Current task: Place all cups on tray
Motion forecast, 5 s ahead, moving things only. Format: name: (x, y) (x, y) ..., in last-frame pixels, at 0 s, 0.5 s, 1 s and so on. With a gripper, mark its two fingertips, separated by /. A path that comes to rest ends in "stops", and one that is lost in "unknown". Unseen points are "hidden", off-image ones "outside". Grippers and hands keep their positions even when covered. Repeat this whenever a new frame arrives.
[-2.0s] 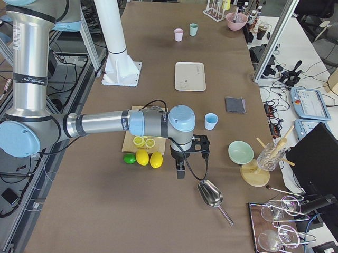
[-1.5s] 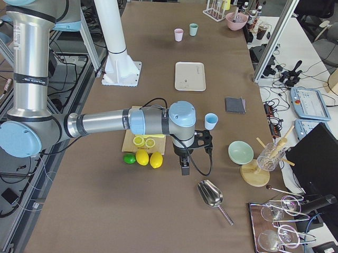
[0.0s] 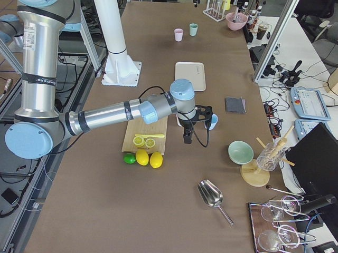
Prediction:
green cup: (193, 30) (193, 30) (193, 30) (193, 30) (197, 29) (201, 28) (195, 40) (187, 53) (182, 60) (182, 62) (183, 63)
robot's left gripper: (198, 4)/(195, 7) (200, 18)/(197, 22) (199, 22)/(197, 25) (196, 23)/(194, 26) (194, 26)/(194, 26) (200, 24)/(200, 24) (196, 35)/(196, 35) (186, 51)/(186, 51) (181, 57)/(181, 57) stops
robot's right gripper: (191, 126)/(190, 142) (186, 118)/(184, 133) (184, 117)/(183, 132) (184, 117)/(182, 132) (184, 118)/(182, 133) (183, 117)/(181, 132) (184, 114)/(180, 127) (186, 109)/(183, 122) (186, 106)/(184, 118) stops

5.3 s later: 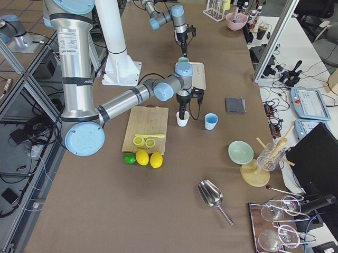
white cup: (182, 119) (182, 119) (182, 119) (182, 119) (185, 104) (187, 90) (190, 75) (188, 77) (186, 79) stops
robot's left gripper: (186, 53)/(186, 57) (198, 34)/(197, 38) (201, 30)/(200, 33) (201, 29)/(200, 33) (202, 26)/(201, 30) (198, 21)/(195, 26) (190, 18)/(187, 23) (185, 18)/(183, 22) (183, 18)/(181, 23) (180, 22)/(179, 26) (179, 27)/(178, 30)
robot's right gripper: (184, 107)/(182, 119) (184, 111)/(182, 121) (184, 115)/(182, 125) (184, 118)/(182, 125) (183, 111)/(182, 111) (189, 91)/(189, 91) (187, 76)/(187, 76) (184, 75)/(184, 75) (183, 78)/(183, 78) (186, 76)/(184, 81) (191, 65)/(187, 75)

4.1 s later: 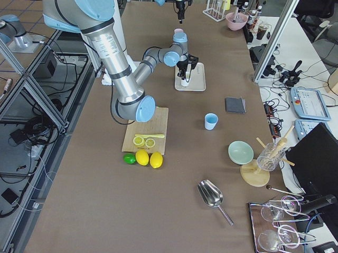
pink cup: (178, 35) (178, 35) (178, 35) (180, 36) (187, 39) (193, 42) (197, 47) (197, 54) (196, 61) (195, 64) (195, 64)
robot's left gripper: (183, 19)/(180, 23) (180, 23)/(179, 27) (179, 29)/(178, 31) (178, 34)/(177, 34) (182, 34)/(182, 34) (194, 37)/(194, 37) (197, 44)/(197, 44) (195, 53)/(195, 53) (194, 60)/(194, 60) (199, 50)/(198, 53) (200, 42)/(198, 47)
robot's right gripper: (184, 78)/(183, 79) (187, 74)/(184, 80) (192, 64)/(188, 74) (196, 69)/(193, 79) (196, 83)/(194, 94) (200, 95)/(199, 106) (205, 108)/(206, 119) (208, 113)/(208, 125) (209, 115)/(209, 127) (210, 117)/(210, 128) (212, 120)/(212, 131)

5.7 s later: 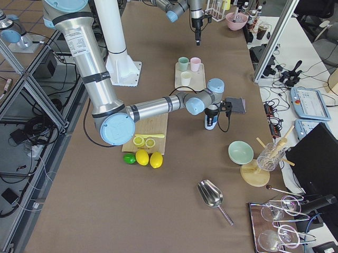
blue cup: (211, 121) (212, 106) (213, 91) (206, 85) (200, 80) (197, 78) stops
robot's left gripper: (199, 41)/(198, 45) (200, 38)/(198, 42) (201, 21)/(198, 26) (202, 12)/(198, 17) (202, 12)/(198, 17) (202, 12)/(198, 17) (200, 5)/(197, 10) outside/(189, 0) outside outside outside
robot's right gripper: (209, 123)/(209, 126) (212, 111)/(212, 111) (212, 92)/(211, 93) (203, 80)/(203, 80) (195, 78)/(195, 78) (202, 73)/(199, 80) (213, 79)/(211, 90) (220, 101)/(221, 114) (215, 131)/(219, 146) (192, 165)/(196, 184) (182, 175)/(183, 195)

